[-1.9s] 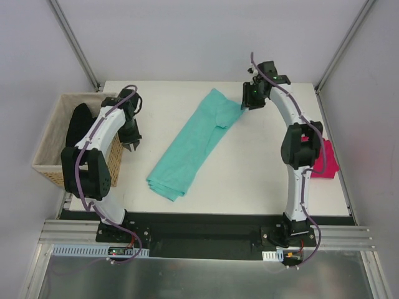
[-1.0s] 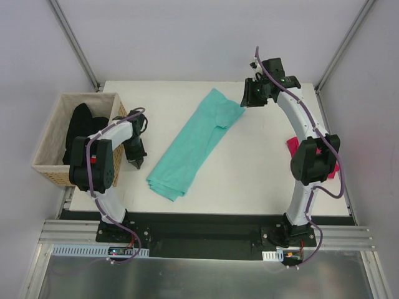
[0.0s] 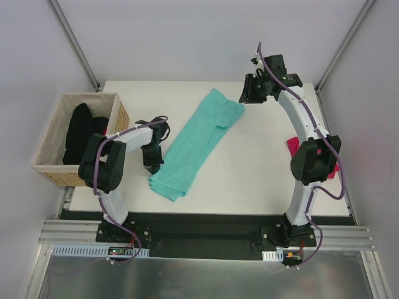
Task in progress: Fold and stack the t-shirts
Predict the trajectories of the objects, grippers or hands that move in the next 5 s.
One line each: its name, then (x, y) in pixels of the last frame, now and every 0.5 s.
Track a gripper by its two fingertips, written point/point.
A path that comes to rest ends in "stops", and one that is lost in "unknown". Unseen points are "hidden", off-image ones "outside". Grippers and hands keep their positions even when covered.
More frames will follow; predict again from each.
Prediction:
teal t-shirt: (196, 145) (199, 146) (203, 146) (207, 145) (211, 144) (215, 143) stops
robot's left gripper: (154, 175)/(155, 175) (162, 178)/(163, 178) (171, 177)/(172, 177) (177, 179)/(178, 179) (190, 178)/(190, 178) (193, 178)/(193, 178) (181, 172)/(182, 172) (178, 164)/(179, 164) (184, 170)/(184, 170) (190, 175)/(190, 175) (194, 184)/(195, 184)

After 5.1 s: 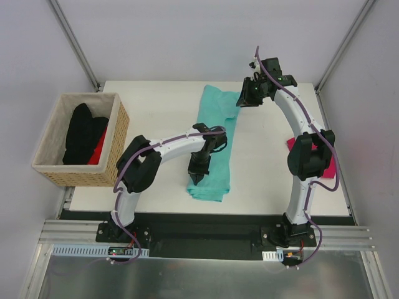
robot's left gripper: (195, 184)/(196, 184) (198, 189)/(198, 189) (199, 193)/(199, 193) (198, 178)/(199, 179) (189, 186)/(189, 186) (190, 189)/(190, 189) (187, 186)/(187, 186) (184, 169)/(185, 169) (176, 177)/(177, 177) (180, 178)/(180, 178) (183, 180)/(184, 181)
robot's right gripper: (237, 105)/(241, 106) (239, 107)/(243, 107) (241, 101)/(244, 101) (238, 100)/(242, 100) (238, 98)/(242, 99) (239, 98)/(243, 98) (239, 100)/(244, 101) (247, 132)/(254, 132) (238, 165)/(245, 164) (233, 181)/(241, 179) (228, 190)/(236, 188)

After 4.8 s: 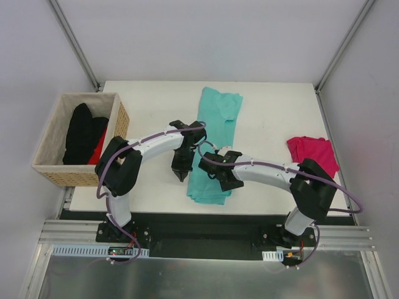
robot's left gripper: (182, 180)/(183, 180) (183, 181)/(184, 181) (180, 186)/(181, 186) (180, 185)/(181, 186) (180, 185)/(181, 185) (180, 186)/(181, 186) (180, 186)/(181, 186) (181, 185)/(182, 185) (183, 185)/(183, 185) (188, 187)/(190, 187) (186, 190)/(190, 190)
robot's right gripper: (230, 187)/(238, 186) (226, 192)/(234, 190) (225, 195)/(231, 193) (219, 194)/(226, 192) (219, 196)/(226, 194) (220, 198)/(227, 196) (221, 198)/(228, 197) (220, 198)/(226, 198) (221, 198)/(222, 198) stops

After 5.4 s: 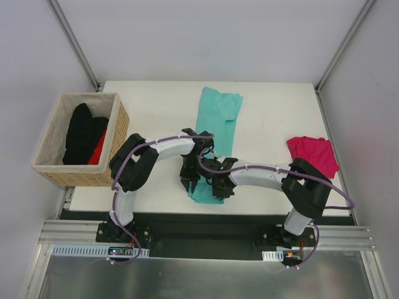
robot's left gripper: (189, 191)/(192, 192) (190, 193)/(190, 193) (191, 192)/(191, 192) (192, 186)/(192, 187) (191, 183)/(191, 183) (188, 186)/(189, 186) (189, 192)/(189, 192) (189, 198)/(190, 198) (193, 185)/(194, 185) (188, 174)/(189, 174) (191, 152)/(192, 152)
robot's right gripper: (221, 198)/(222, 198) (221, 198)/(222, 198) (223, 196)/(223, 196) (228, 194)/(228, 194) (228, 191)/(228, 191) (228, 192)/(228, 192) (229, 195)/(229, 195) (231, 198)/(231, 198) (231, 190)/(231, 190) (229, 178)/(229, 178) (229, 159)/(229, 159)

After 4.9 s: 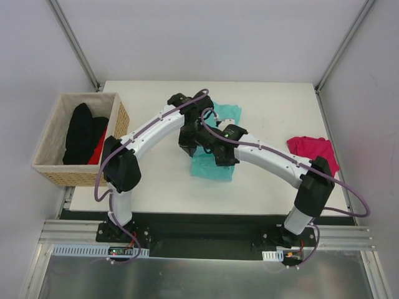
teal t-shirt: (216, 141) (215, 139) (214, 138) (214, 135) (214, 132) stops
robot's left gripper: (191, 155)/(191, 155) (192, 145)/(192, 145) (190, 141)/(190, 141) (187, 141)/(189, 142) (183, 145)/(184, 145) (181, 146)/(182, 146) (181, 146)/(182, 146) (179, 146)/(180, 146) (176, 144)/(177, 144) stops
robot's right gripper: (229, 162)/(229, 162) (229, 152)/(229, 152) (228, 148)/(228, 148) (227, 144)/(227, 144) (224, 133)/(226, 132) (229, 132)/(230, 132) (226, 141)/(226, 141) (221, 143)/(221, 143) (216, 140)/(216, 140) (226, 126)/(226, 126) (228, 122)/(231, 122)

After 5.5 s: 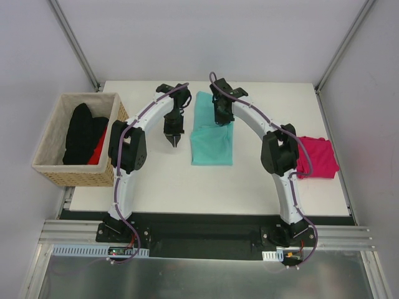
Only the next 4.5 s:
teal t-shirt: (213, 130) (215, 129) (216, 129) (221, 127) (221, 127) (217, 133) (214, 140) (210, 147) (209, 150) (209, 150)
robot's left gripper: (174, 146)/(175, 146) (173, 144)/(174, 144) (169, 143)/(170, 143) (169, 143)/(170, 143) (166, 139)/(167, 139) (163, 137)/(164, 137) (162, 140)/(163, 140) (161, 144)/(162, 144) (161, 143)/(163, 143) (162, 138)/(164, 137)
robot's right gripper: (221, 125)/(222, 125) (218, 128)/(219, 128) (223, 132)/(224, 132) (228, 130)/(229, 130) (237, 132)/(237, 132) (239, 149)/(239, 149) (233, 160)/(233, 160) (220, 176)/(220, 176) (220, 161)/(224, 161) (236, 135)/(236, 135)

